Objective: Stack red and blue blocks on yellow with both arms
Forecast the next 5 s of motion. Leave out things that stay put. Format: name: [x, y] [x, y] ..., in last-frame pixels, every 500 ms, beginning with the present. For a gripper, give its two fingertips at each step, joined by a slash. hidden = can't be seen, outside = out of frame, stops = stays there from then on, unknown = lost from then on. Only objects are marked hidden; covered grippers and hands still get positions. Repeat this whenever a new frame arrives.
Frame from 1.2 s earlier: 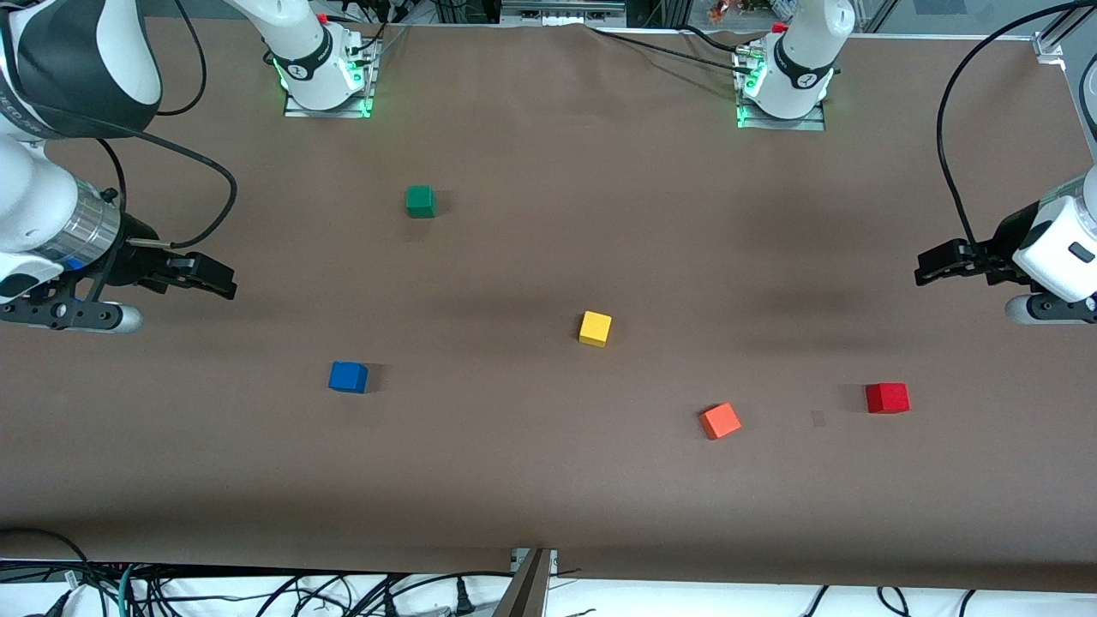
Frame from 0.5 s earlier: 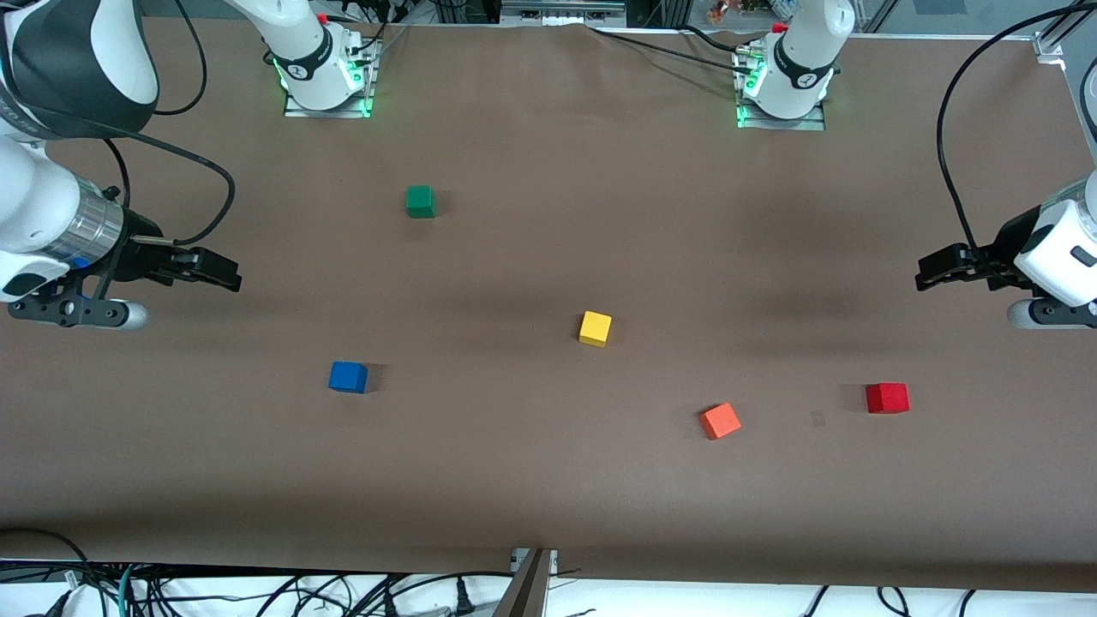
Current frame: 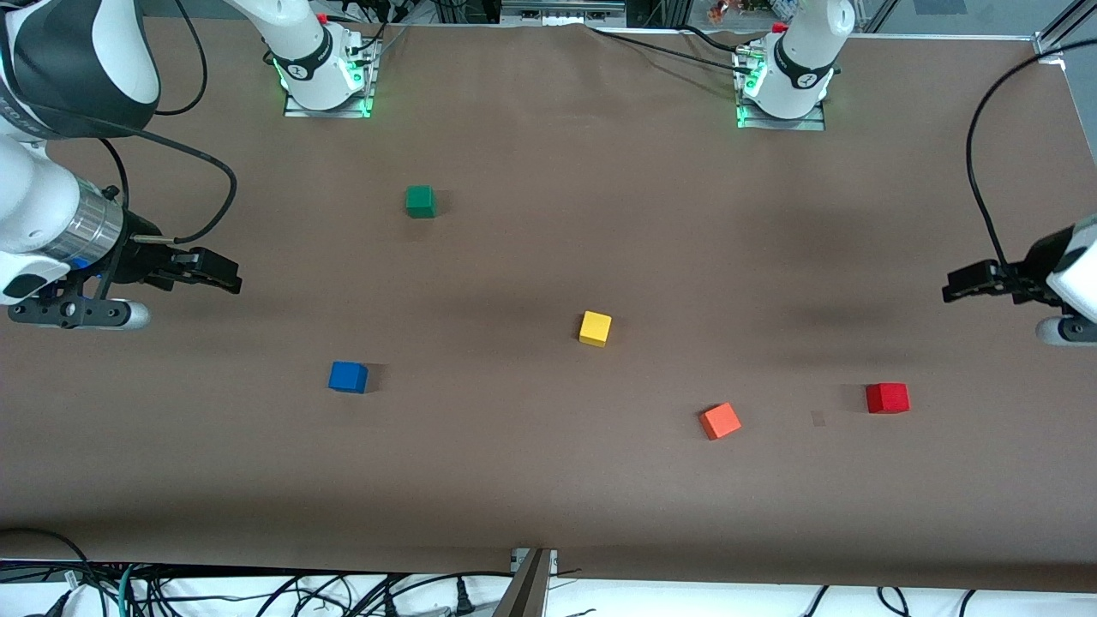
red block: [886, 398] [886, 398] [886, 398] [886, 401] [885, 405] [825, 401] [691, 366] [607, 315] [602, 315] stops
blue block: [348, 377] [348, 377] [348, 377] [346, 375] [343, 372] [343, 370] [342, 371] [334, 374] [328, 372] [317, 365] [326, 347]
robot's left gripper: [947, 297]/[1011, 298] [894, 362]/[948, 368] [866, 376]/[914, 382] [866, 389]/[913, 393] [878, 396]/[906, 398] [831, 405]/[860, 408] [660, 357]/[690, 364] [590, 312]/[618, 321] stops
robot's right gripper: [174, 286]/[235, 288] [187, 295]/[248, 294] [262, 347]/[312, 347] [329, 372]/[373, 374] [316, 378]/[360, 379] [312, 376]/[356, 378] [319, 373]/[361, 367] [319, 374]/[346, 370] [313, 373]/[340, 368] [299, 368]/[328, 363] [306, 347]/[337, 344]

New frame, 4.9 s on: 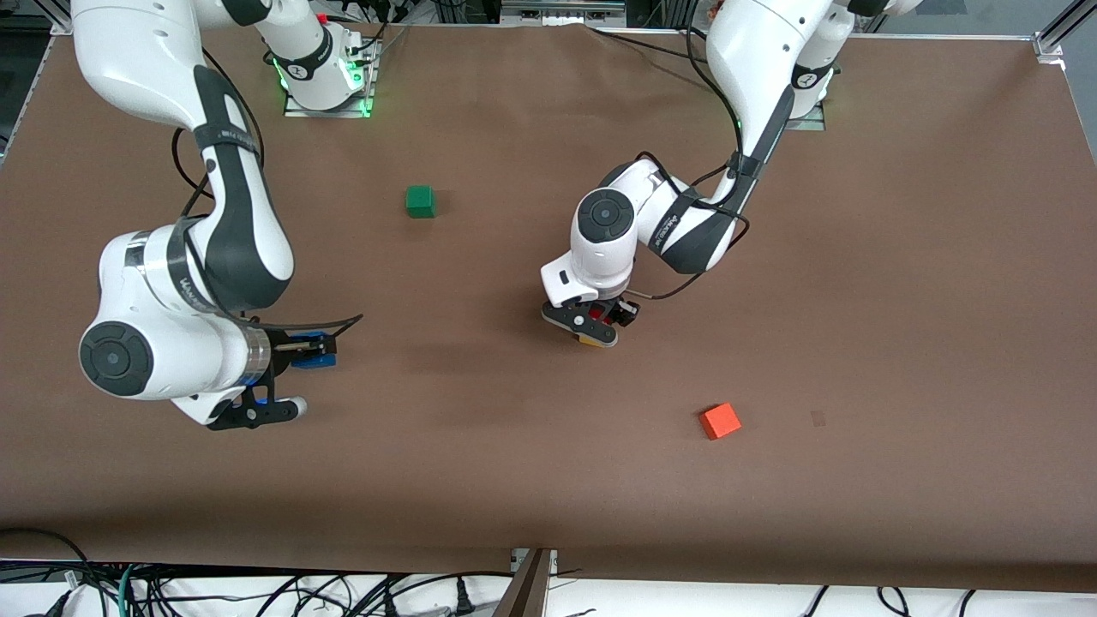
blue block: [315, 351] [353, 340] [392, 334] [502, 317] hidden hidden [600, 302] stops
robot's left gripper: [583, 311]/[608, 322] [585, 305]/[614, 317] [605, 309]/[657, 323] [788, 378]/[852, 373] [913, 349]/[979, 338] [907, 342]/[972, 330] [911, 310]/[975, 298] [930, 278]/[994, 269] stops
robot's right gripper: [298, 351]/[328, 347] [344, 335]/[376, 335] [363, 335]/[394, 337] [498, 305]/[528, 312] [580, 286]/[609, 291] [586, 299]/[614, 303] [586, 303]/[615, 307] [572, 304]/[621, 312] [506, 320]/[559, 336] [302, 300]/[361, 315] [160, 206]/[223, 209]

